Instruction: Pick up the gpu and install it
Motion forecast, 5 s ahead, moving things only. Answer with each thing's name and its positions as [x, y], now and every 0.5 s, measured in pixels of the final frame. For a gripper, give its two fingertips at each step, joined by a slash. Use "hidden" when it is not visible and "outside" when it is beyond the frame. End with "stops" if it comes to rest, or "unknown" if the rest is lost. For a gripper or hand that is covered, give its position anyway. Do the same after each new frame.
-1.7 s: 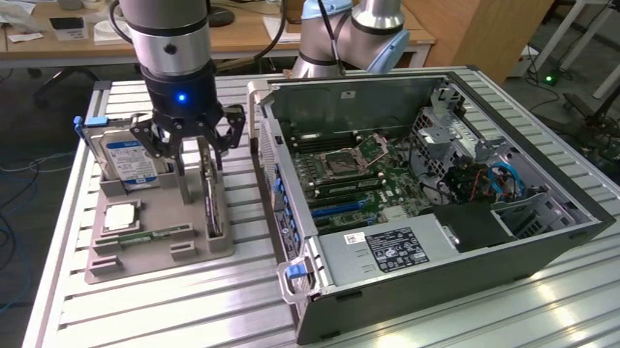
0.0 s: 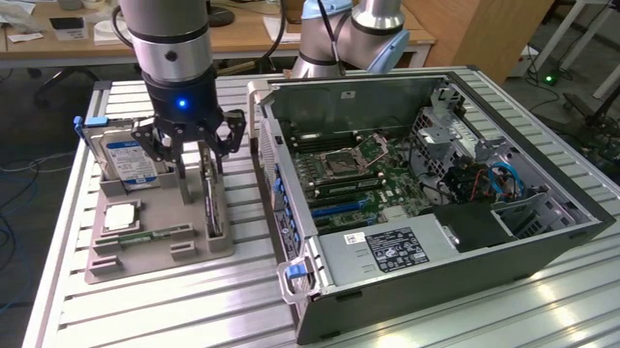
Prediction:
gripper: [218, 172]/[184, 176] [218, 173]/[184, 177] [219, 174]/[185, 178] [219, 175]/[186, 179] [220, 176]/[186, 180] [221, 178]/[187, 182] [222, 179]/[188, 183] [223, 180]/[189, 184] stops

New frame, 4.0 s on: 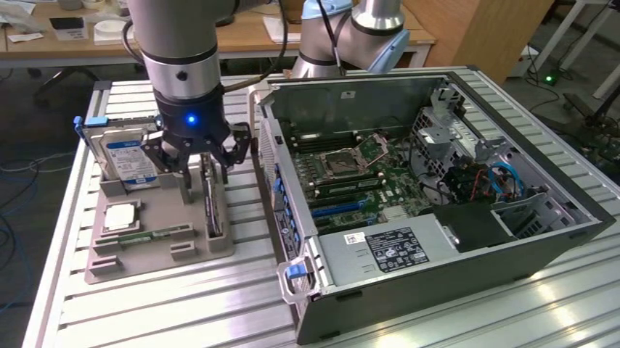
gripper: [223, 182]/[190, 186] [224, 183]/[191, 187] [224, 184]/[191, 188] [224, 185]/[191, 189] [224, 185]/[191, 189] [224, 187]/[191, 191] [224, 188]/[192, 192] [224, 190]/[192, 194] [225, 191]/[193, 195] stops

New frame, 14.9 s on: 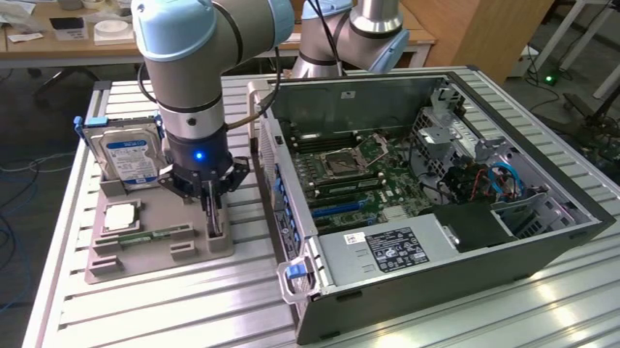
slim graphics card: [210, 190] [210, 189] [210, 188] [209, 187] [209, 185] [208, 182] [208, 179] [207, 175] stops
gripper: [217, 207]/[206, 208] [217, 207]/[206, 208] [217, 207]/[206, 208] [217, 204]/[206, 205] [216, 200]/[205, 201] [215, 197]/[204, 198] [215, 194]/[203, 195] [214, 190]/[203, 191] stops

